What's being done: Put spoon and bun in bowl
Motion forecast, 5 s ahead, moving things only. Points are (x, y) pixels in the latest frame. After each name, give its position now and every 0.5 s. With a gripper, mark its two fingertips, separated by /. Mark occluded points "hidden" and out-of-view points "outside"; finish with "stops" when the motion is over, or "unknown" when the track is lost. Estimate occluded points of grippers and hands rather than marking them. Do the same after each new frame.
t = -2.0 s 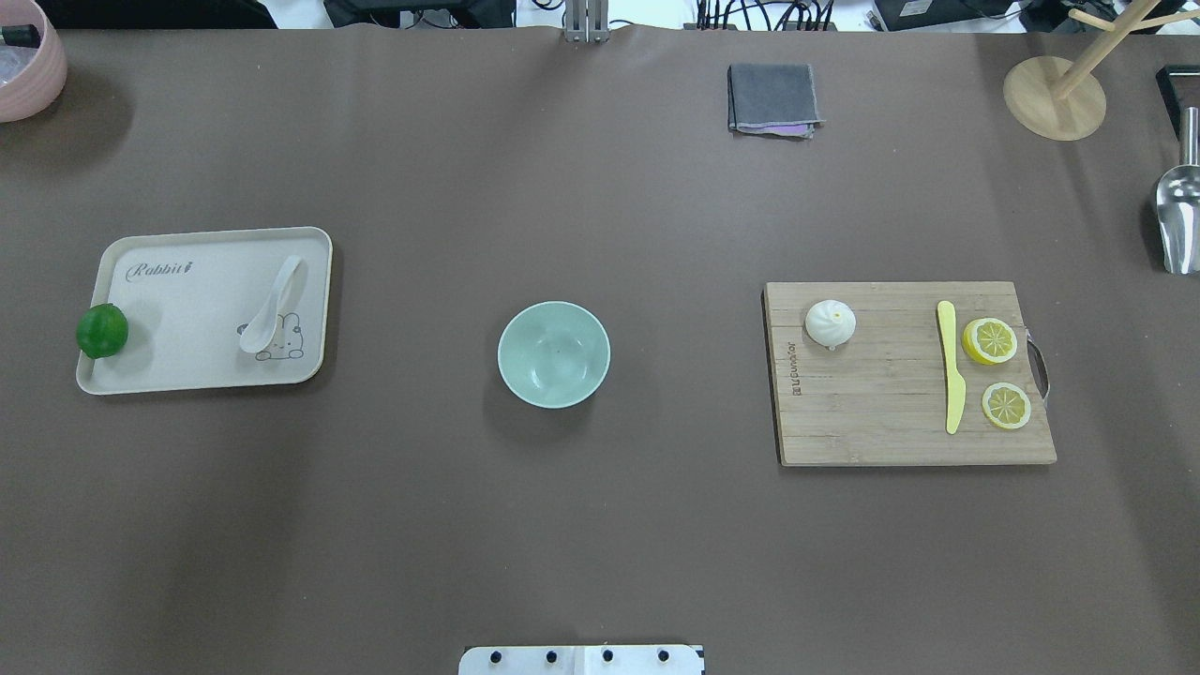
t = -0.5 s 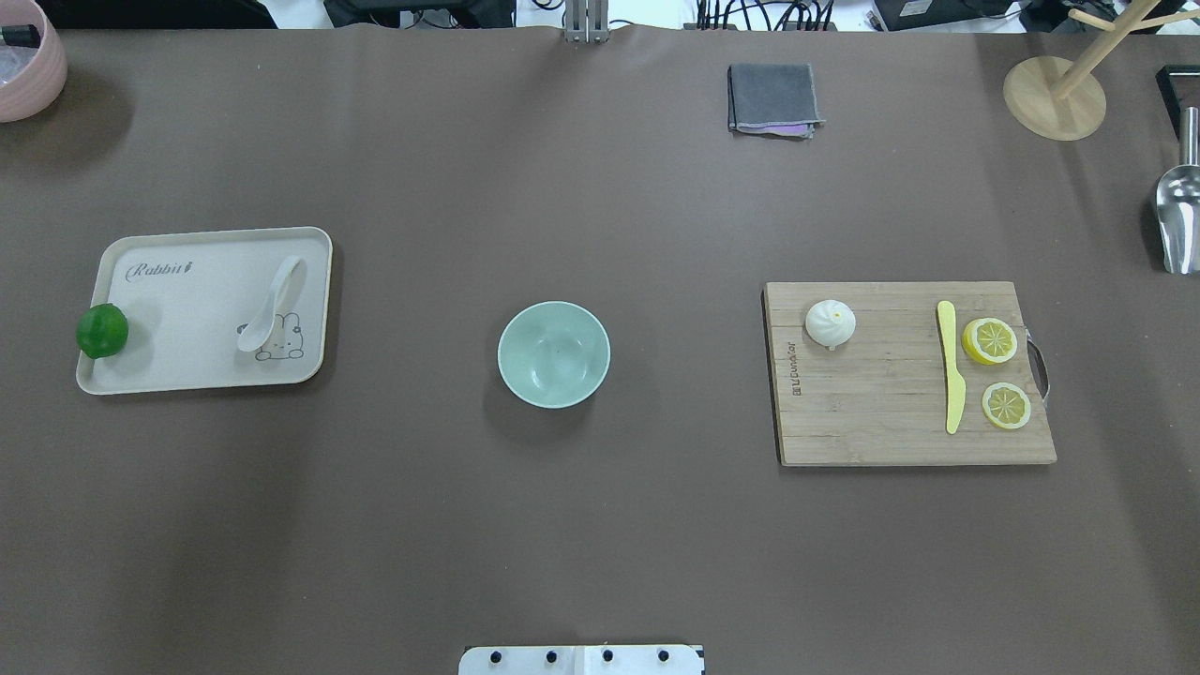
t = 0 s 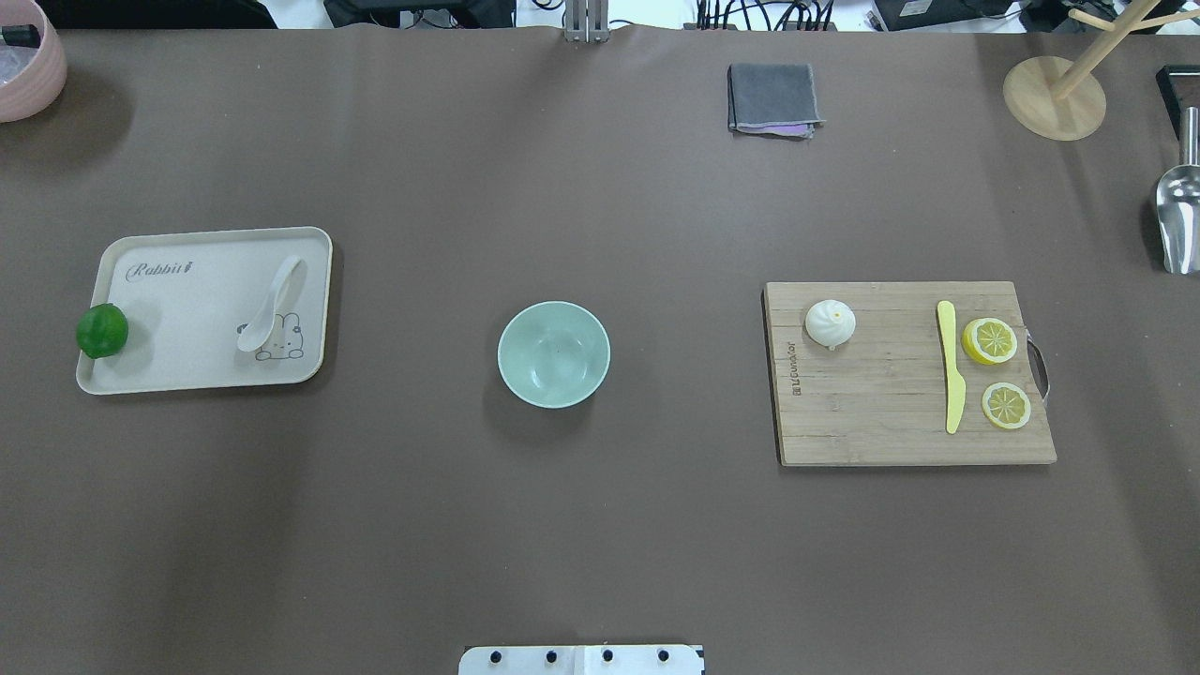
robot's left gripper: outside outside outside outside outside outside (125, 210)/(187, 230) (212, 241)/(275, 262) (227, 271)/(288, 292) (238, 278)/(297, 298) (249, 286)/(294, 302)
robot's right gripper: outside outside outside outside outside outside outside outside (1159, 261)/outside (1104, 269)/(1169, 260) (1085, 270)/(1149, 260)

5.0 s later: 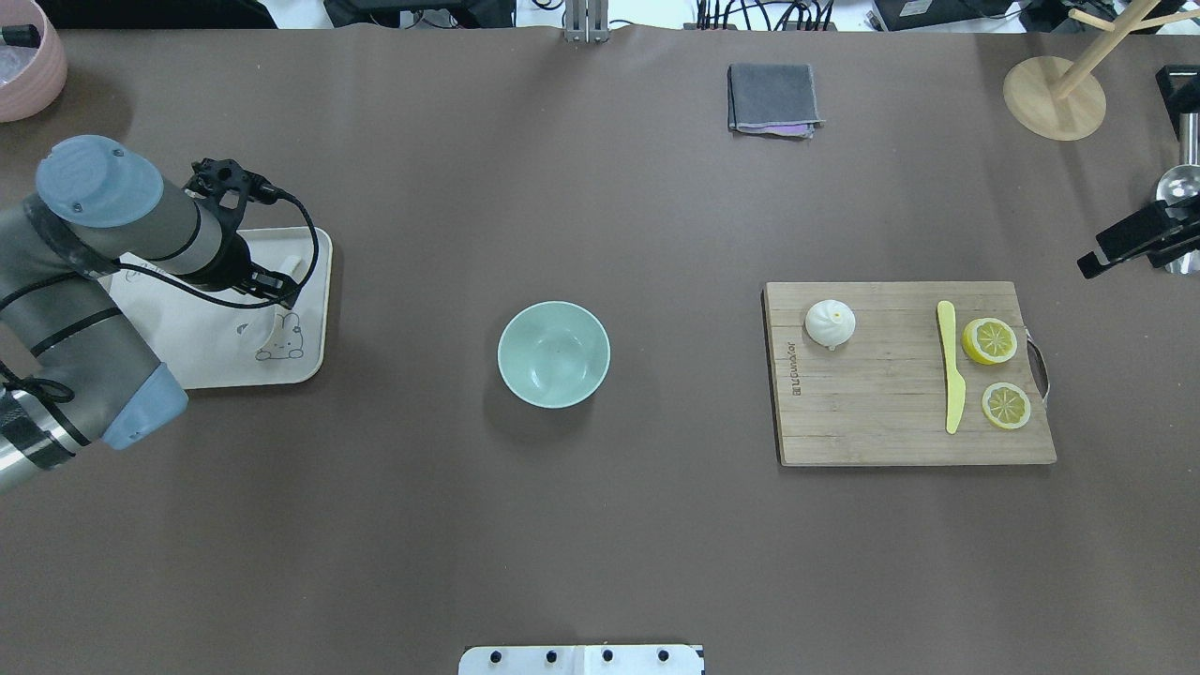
white ceramic spoon: (268, 308) (269, 304) (267, 285) (327, 264) (462, 295) (506, 320) (514, 330) (519, 332) (530, 336) (541, 340) (551, 341)
white steamed bun: (831, 323) (831, 323) (831, 323) (831, 323) (831, 323) (831, 323) (831, 323) (832, 315) (836, 300) (836, 288) (827, 287)
robot's left gripper: (250, 287)/(295, 302) (265, 289)/(298, 300) (265, 272)/(276, 276) (335, 228)/(347, 228) (468, 267)/(480, 265) (506, 293)/(518, 291) (511, 298)/(523, 296) (511, 298)/(523, 296) (520, 312)/(532, 310) (538, 315)/(550, 313) (525, 307)/(565, 302)
robot's right gripper: (1084, 270)/(1148, 260) (1066, 268)/(1130, 258) (1054, 260)/(1120, 253) (973, 263)/(1046, 263) (886, 298)/(958, 302) (831, 308)/(901, 308) (797, 306)/(862, 306) (807, 318)/(850, 317) (824, 294)/(839, 295) (829, 279)/(841, 280) (821, 277)/(832, 278)

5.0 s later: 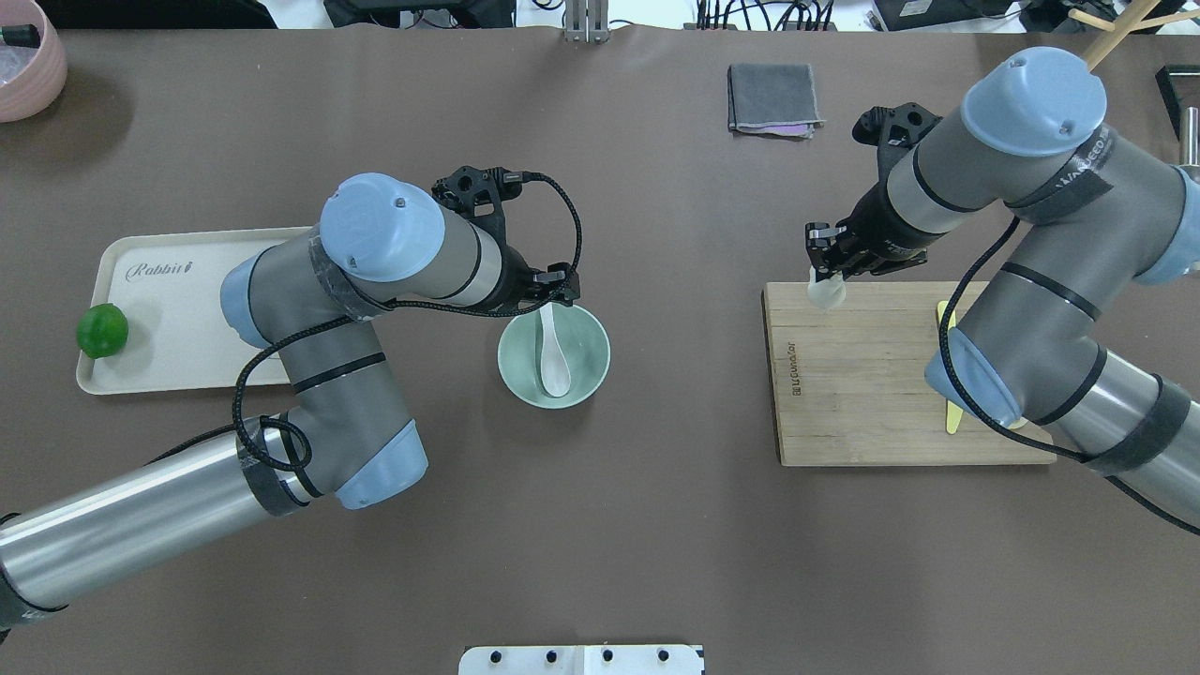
white steamed bun: (827, 287) (735, 298) (655, 319) (591, 337) (569, 349) stops
robot's left gripper: (523, 305)/(565, 300) (426, 240)/(499, 240) (239, 163)/(317, 182) (148, 127)/(230, 151) (137, 124)/(219, 148) (137, 124)/(216, 153) (95, 146)/(174, 174) outside outside outside outside
robot's right gripper: (818, 277)/(829, 278) (731, 284)/(742, 286) (624, 307)/(636, 309) (565, 333)/(576, 335) (534, 325)/(583, 335) (557, 289)/(631, 301) (791, 231)/(866, 223) (1081, 181)/(1157, 159) outside outside outside

